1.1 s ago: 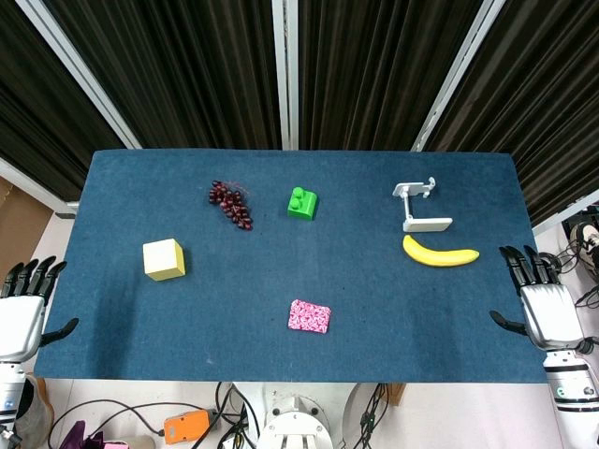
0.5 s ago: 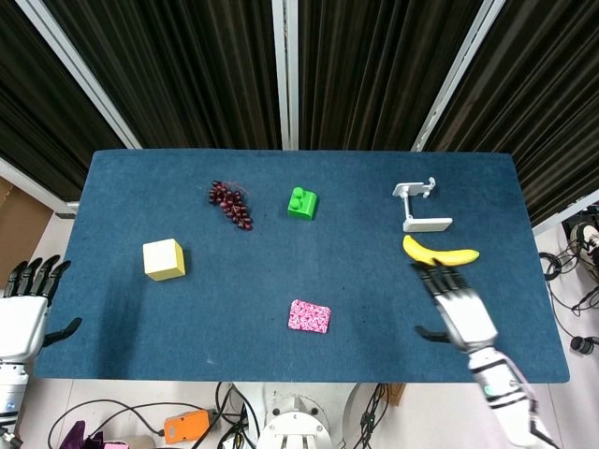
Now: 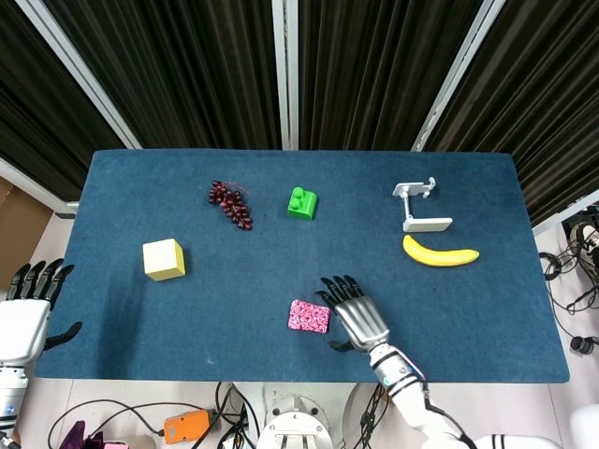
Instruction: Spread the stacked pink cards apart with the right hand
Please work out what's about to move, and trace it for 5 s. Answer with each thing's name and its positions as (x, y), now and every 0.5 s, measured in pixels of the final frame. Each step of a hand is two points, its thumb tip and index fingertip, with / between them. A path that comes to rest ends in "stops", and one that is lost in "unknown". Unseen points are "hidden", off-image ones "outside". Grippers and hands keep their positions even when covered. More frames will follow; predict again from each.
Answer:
pink patterned cards: (310, 316) (310, 316) (309, 316) (309, 316) (310, 311) (323, 291) (344, 267) stops
right robot hand: (329, 343)/(316, 293) (316, 339)/(307, 294) (313, 336)/(306, 296) (311, 333)/(306, 296) (313, 328)/(308, 291) (326, 307)/(320, 272) (346, 283)/(341, 249) (352, 286)/(341, 250) (339, 320)/(326, 284) (316, 331)/(309, 296) (312, 329)/(305, 295)

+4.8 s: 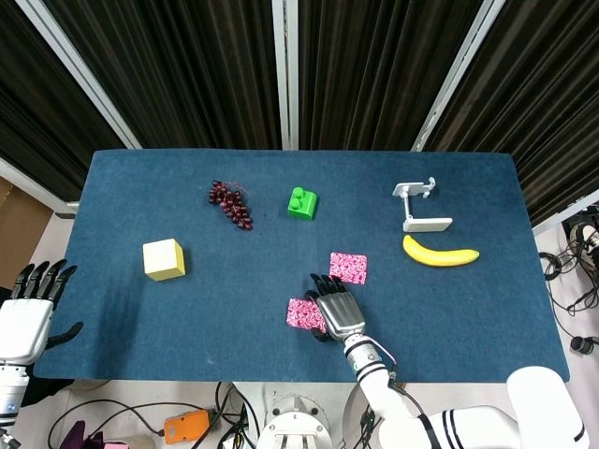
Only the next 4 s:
pink patterned cards: (307, 314) (307, 314) (307, 314) (307, 314) (309, 311) (311, 296) (307, 277) (301, 278) (301, 278)
right robot hand: (312, 329)/(305, 295) (312, 329)/(304, 296) (311, 330)/(303, 296) (311, 330)/(305, 297) (313, 326)/(307, 292) (317, 312)/(310, 278) (316, 293)/(308, 259) (342, 290)/(333, 249) (435, 284)/(435, 234)

